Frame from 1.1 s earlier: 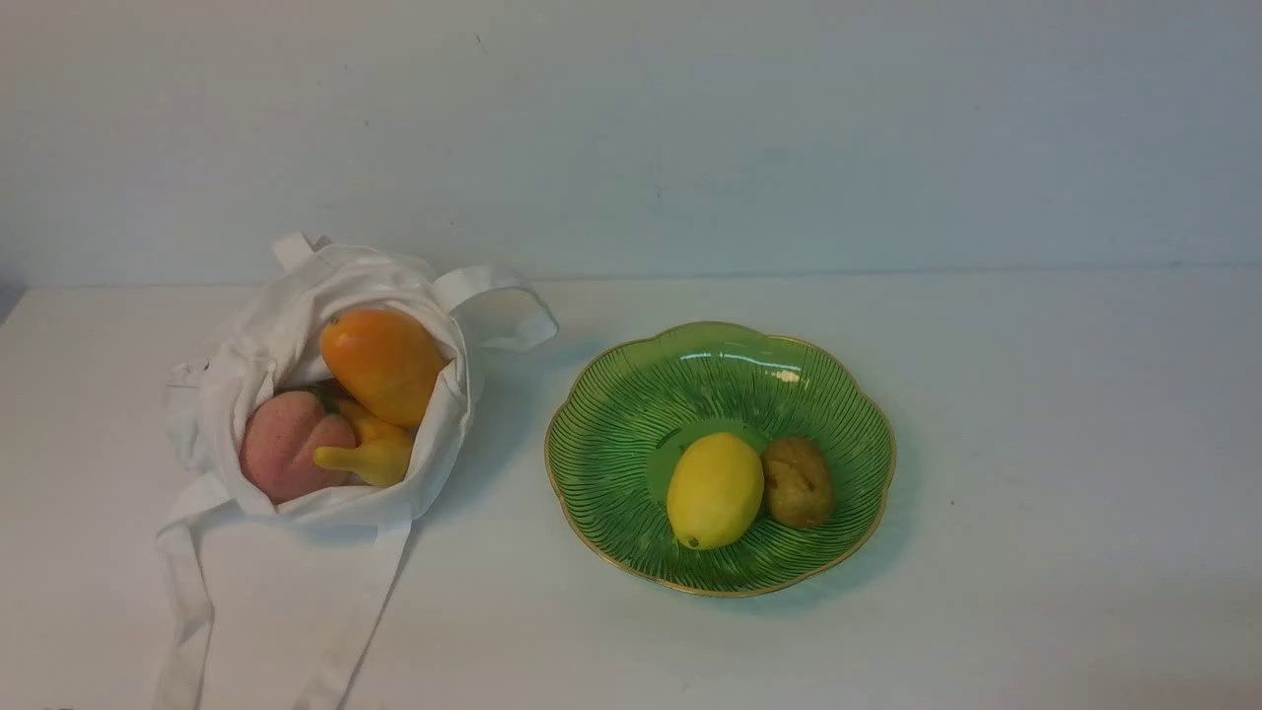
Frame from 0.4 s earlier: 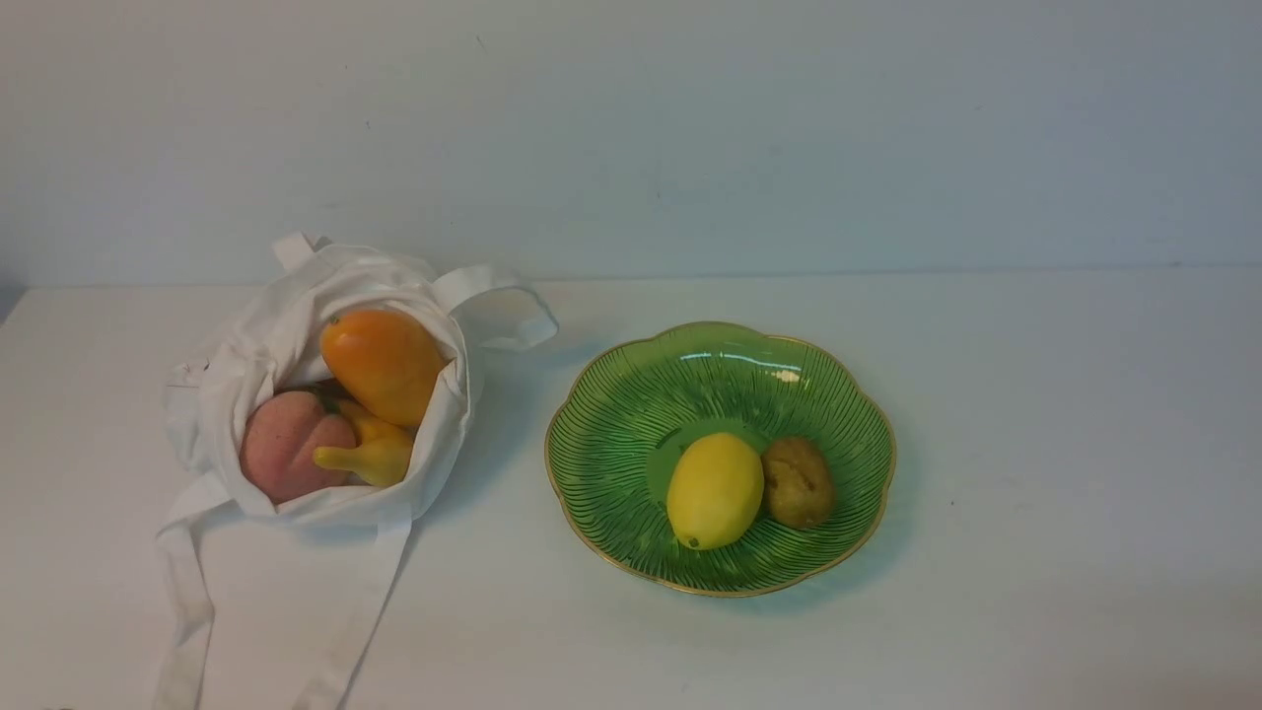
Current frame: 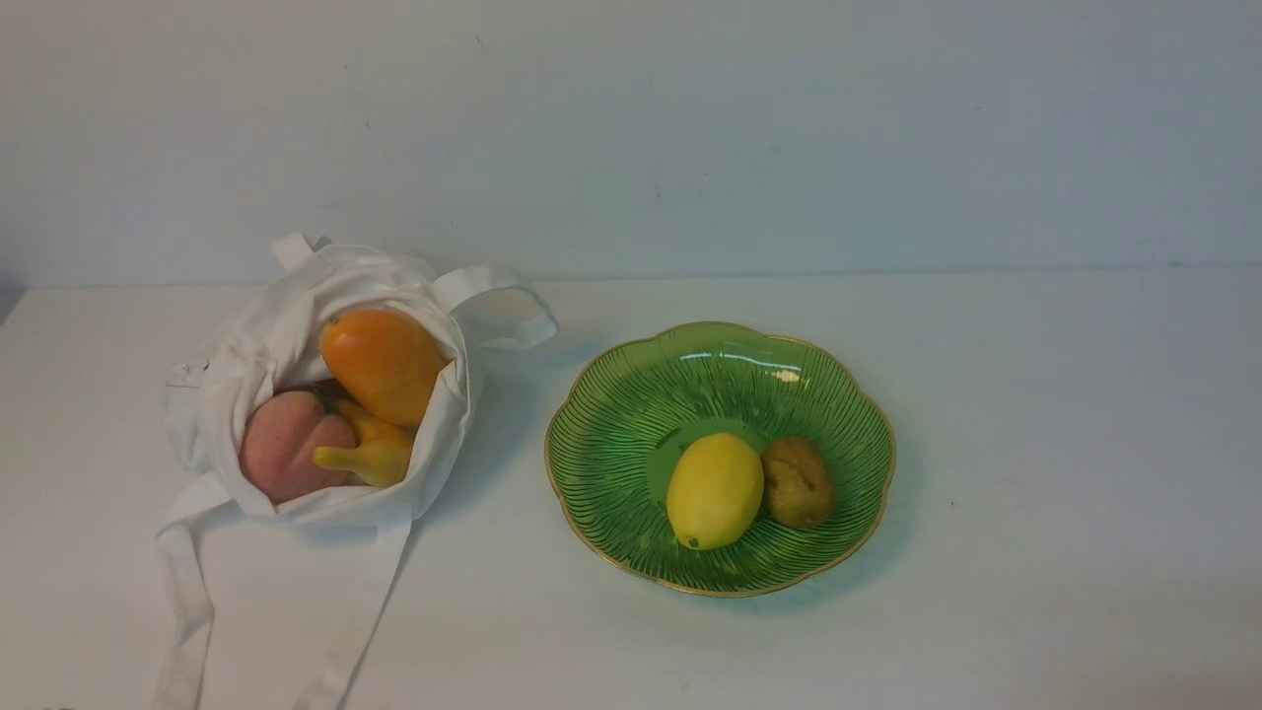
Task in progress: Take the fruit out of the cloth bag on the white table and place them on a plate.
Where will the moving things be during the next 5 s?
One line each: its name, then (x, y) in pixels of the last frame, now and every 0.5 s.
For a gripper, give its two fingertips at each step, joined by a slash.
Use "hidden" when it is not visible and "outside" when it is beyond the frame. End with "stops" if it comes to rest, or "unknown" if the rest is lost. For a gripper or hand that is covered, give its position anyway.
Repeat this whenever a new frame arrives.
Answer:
orange mango: (387, 367) (387, 367) (387, 367) (387, 367) (387, 368) (387, 369) (382, 327) (415, 306) (525, 356) (636, 405) (632, 454)
robot's left gripper: outside outside outside (239, 386)/(239, 386) (302, 285)/(353, 289) (324, 330)/(408, 332) (352, 341)/(412, 347) (319, 276)/(388, 280) (585, 289)/(659, 302) (600, 367)/(679, 389) (611, 190)/(670, 211)

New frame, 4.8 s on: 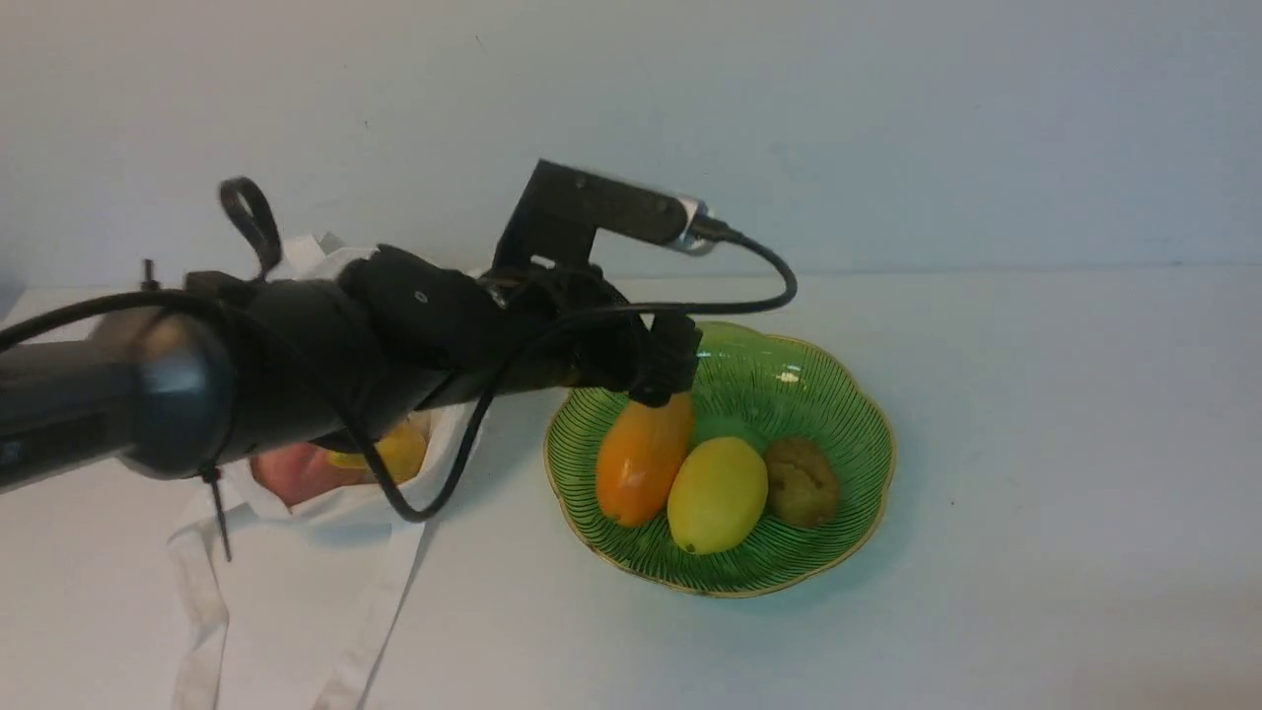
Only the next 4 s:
orange mango: (643, 454) (611, 454) stops
robot's left gripper: (602, 305)/(694, 339) (527, 42)/(527, 42) outside outside (81, 688)/(81, 688) outside stops

